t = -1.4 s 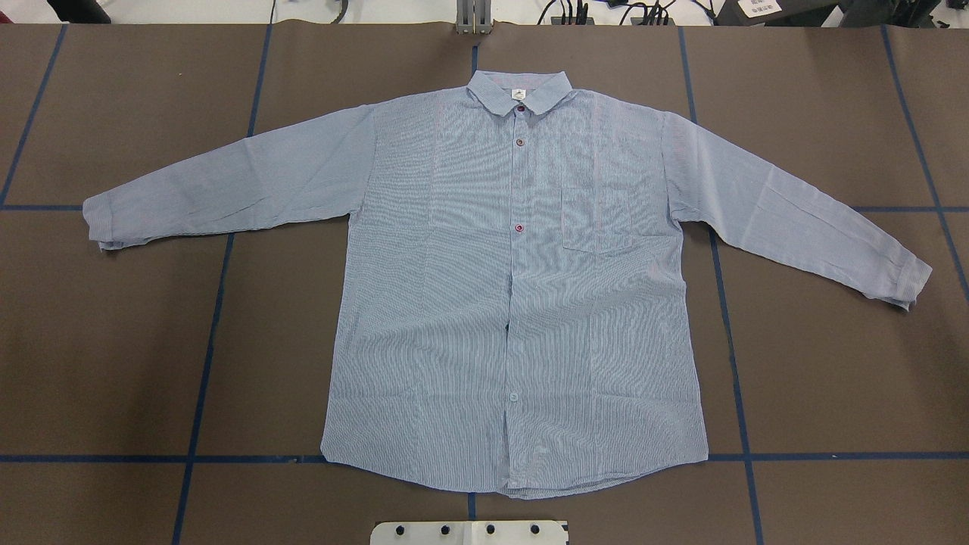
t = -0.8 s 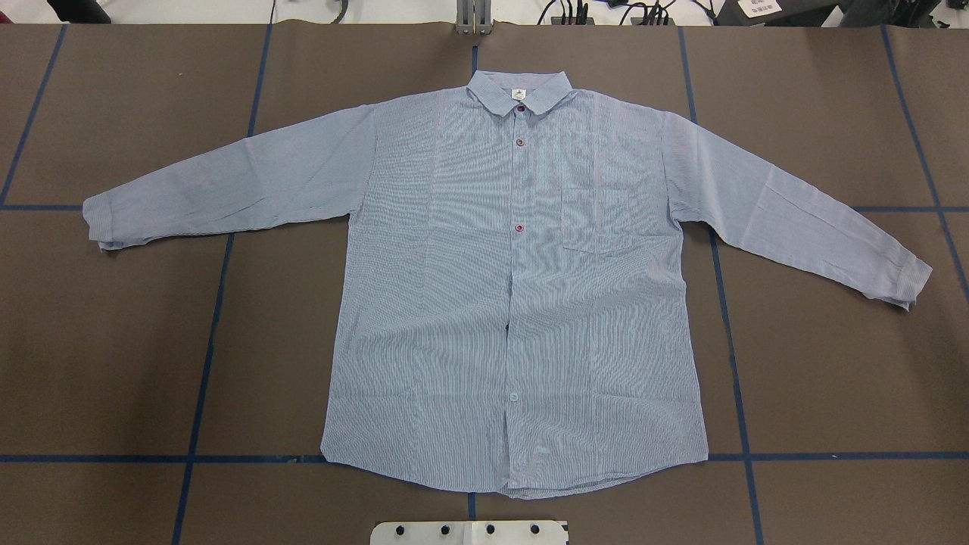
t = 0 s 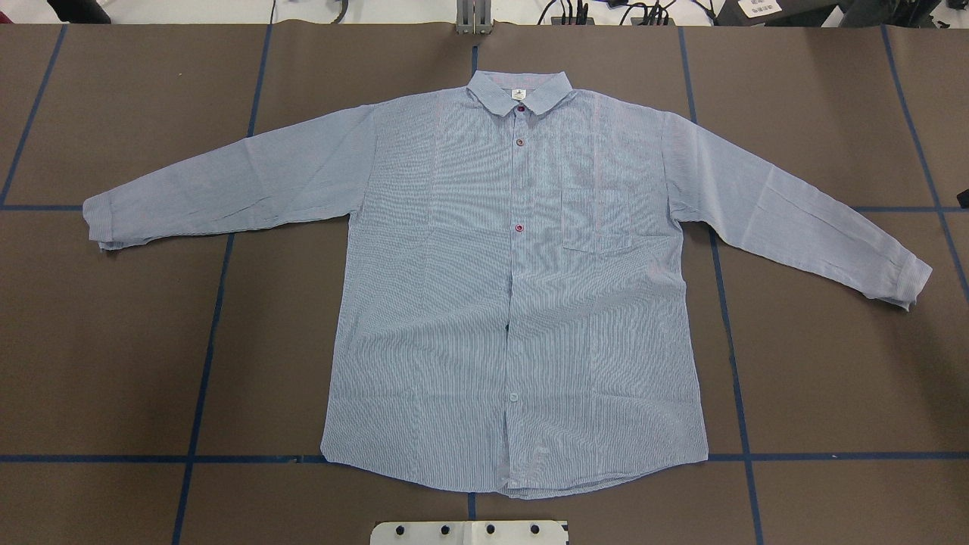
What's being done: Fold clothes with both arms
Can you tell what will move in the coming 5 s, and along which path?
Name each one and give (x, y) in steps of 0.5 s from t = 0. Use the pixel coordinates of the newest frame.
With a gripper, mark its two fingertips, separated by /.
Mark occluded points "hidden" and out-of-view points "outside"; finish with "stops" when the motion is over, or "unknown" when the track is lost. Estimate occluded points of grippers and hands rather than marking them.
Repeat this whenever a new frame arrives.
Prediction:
robot's right gripper: (956, 206)/outside (919, 238)/outside (893, 268)/(940, 264) (885, 278)/(929, 275) (884, 290)/(923, 286) (887, 293)/(914, 291) (892, 297)/(919, 295) (896, 295)/(924, 293) (898, 294)/(927, 292) (904, 294)/(935, 293) (905, 297)/(939, 295)

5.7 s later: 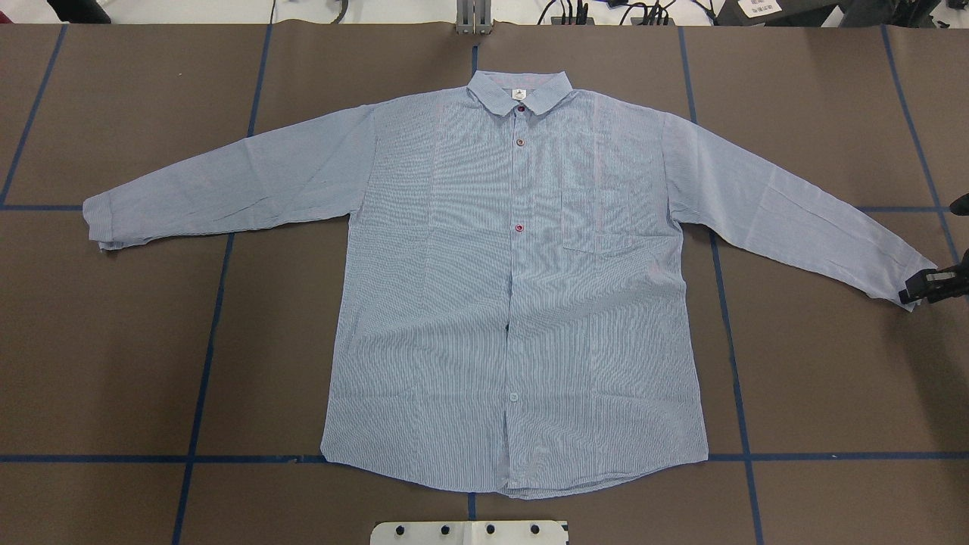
robot's right gripper: (904, 298)/(929, 297) (925, 285)/(925, 285) (909, 289)/(921, 288) (888, 282)/(942, 276) (902, 295)/(956, 286) (901, 296)/(954, 287) (898, 303)/(948, 294) (897, 306)/(947, 297) (898, 308)/(947, 299) (899, 304)/(934, 298) (903, 302)/(927, 298)

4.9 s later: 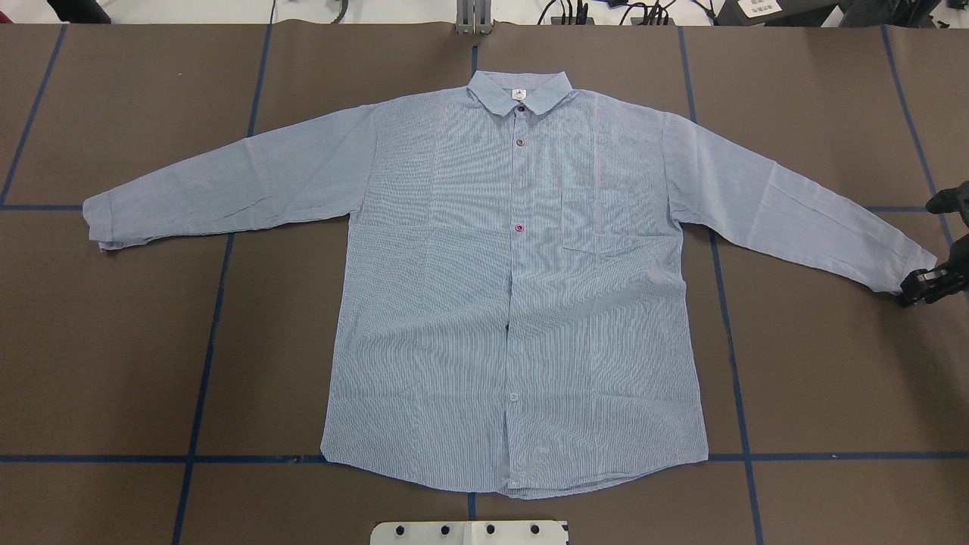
light blue striped shirt: (512, 276) (512, 276) (512, 276) (510, 276) (505, 276) (491, 277) (480, 281) stops
robot's right gripper: (902, 303)/(928, 298) (910, 300)/(918, 298) (916, 289)/(916, 289) (923, 263)/(923, 263) (906, 213)/(906, 213) (822, 135)/(823, 135) (640, 123)/(641, 123) (484, 121)/(485, 121) (453, 177)/(454, 177) (443, 213)/(443, 212) (397, 234)/(428, 222)

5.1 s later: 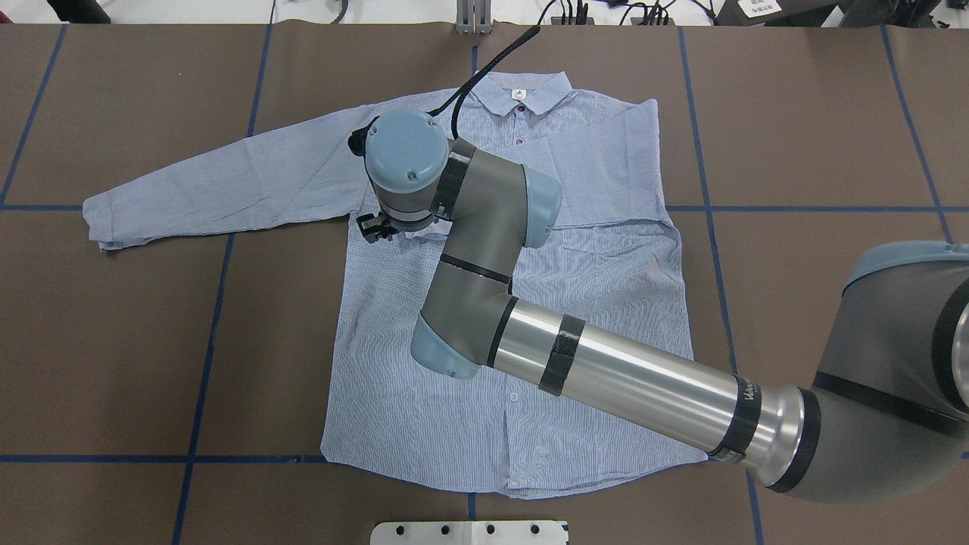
robot's left gripper: outside outside outside outside/(55, 170) (79, 212)/(126, 200) (92, 223)/(134, 211) (80, 230)/(122, 218) (81, 228)/(106, 221) (93, 225)/(98, 223) (103, 218)/(104, 218) (131, 180)/(132, 180)
robot's right gripper: (395, 234)/(429, 221) (421, 199)/(476, 184) (515, 155)/(576, 147) (626, 139)/(685, 126) (646, 134)/(706, 121) (648, 129)/(708, 115) (648, 128)/(707, 114) (648, 128)/(708, 115) (649, 129)/(708, 115) (649, 129)/(709, 115) (676, 142)/(737, 129)

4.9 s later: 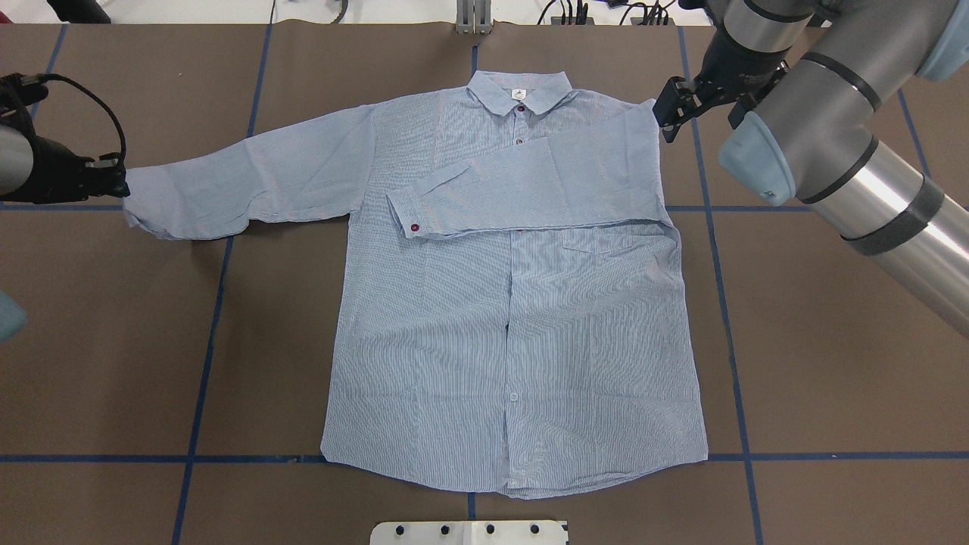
light blue striped shirt: (480, 282) (492, 282) (508, 288) (515, 294) stops
robot's left gripper: (125, 192)/(126, 192) (202, 105)/(203, 105) (393, 60)/(393, 59) (498, 105)/(498, 105) (529, 154)/(530, 154) (603, 195)/(603, 195) (614, 203)/(620, 199) (600, 208)/(654, 179) (544, 220)/(597, 192) (426, 248)/(483, 227) (384, 259)/(442, 239)
robot's right gripper: (666, 138)/(727, 125) (731, 163)/(794, 152) (783, 202)/(847, 188) (791, 205)/(855, 192) (789, 205)/(853, 191) (785, 203)/(849, 190) (778, 198)/(842, 185) (771, 199)/(834, 186) (755, 204)/(819, 195) (695, 267)/(754, 266) (657, 372)/(716, 372)

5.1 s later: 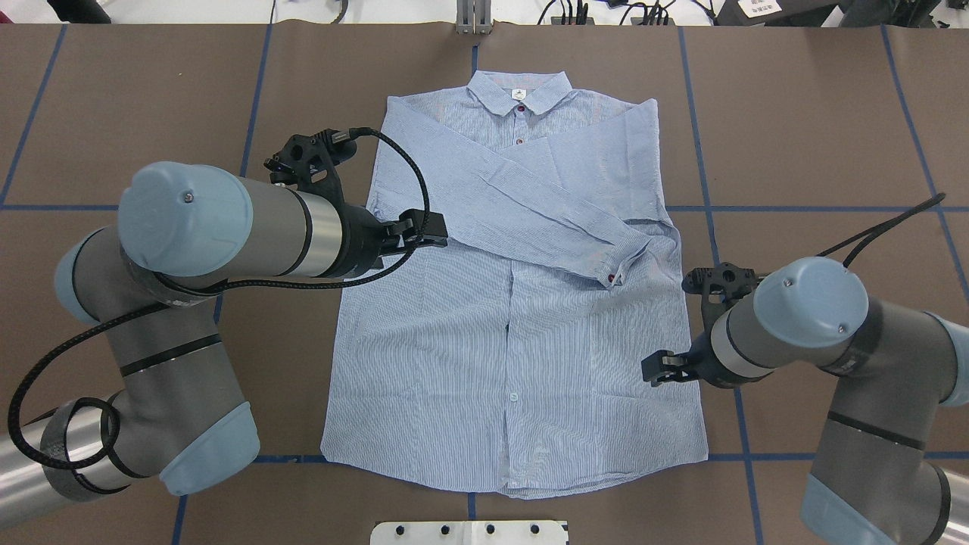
robot's left gripper: (384, 259)/(442, 239) (383, 260)/(441, 240) (384, 260)/(442, 240) (384, 260)/(442, 240) (383, 260)/(441, 239) (376, 261)/(435, 241) (375, 261)/(433, 241) (373, 263)/(432, 242) (371, 262)/(430, 242) (351, 285)/(408, 264) (325, 377)/(380, 352)
robot's right gripper: (654, 381)/(714, 381) (659, 423)/(719, 423) (674, 444)/(729, 443) (684, 457)/(731, 456) (688, 464)/(724, 463) (690, 465)/(724, 464) (696, 466)/(723, 466) (698, 466)/(721, 466) (704, 466)/(705, 466) (685, 464)/(686, 464) (656, 444)/(657, 444)

